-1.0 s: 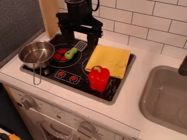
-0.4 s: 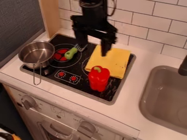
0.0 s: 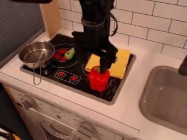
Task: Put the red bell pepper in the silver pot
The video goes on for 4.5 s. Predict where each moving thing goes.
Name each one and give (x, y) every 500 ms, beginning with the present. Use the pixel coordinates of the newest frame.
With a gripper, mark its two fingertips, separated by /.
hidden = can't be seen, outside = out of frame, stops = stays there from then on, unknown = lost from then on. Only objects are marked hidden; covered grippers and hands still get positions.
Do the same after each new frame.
red bell pepper: (99, 79) (99, 79) (99, 79) (99, 79) (98, 78) (76, 55) (42, 44) (27, 42) (28, 50) (32, 52)
black robot gripper: (81, 63)/(103, 73) (82, 75)/(95, 81) (85, 72)/(99, 79) (89, 68)/(104, 74) (95, 69)/(100, 71) (69, 45)/(75, 47) (34, 35)/(39, 36) (19, 34)/(25, 35) (21, 42)/(27, 42) (17, 39)/(34, 39)

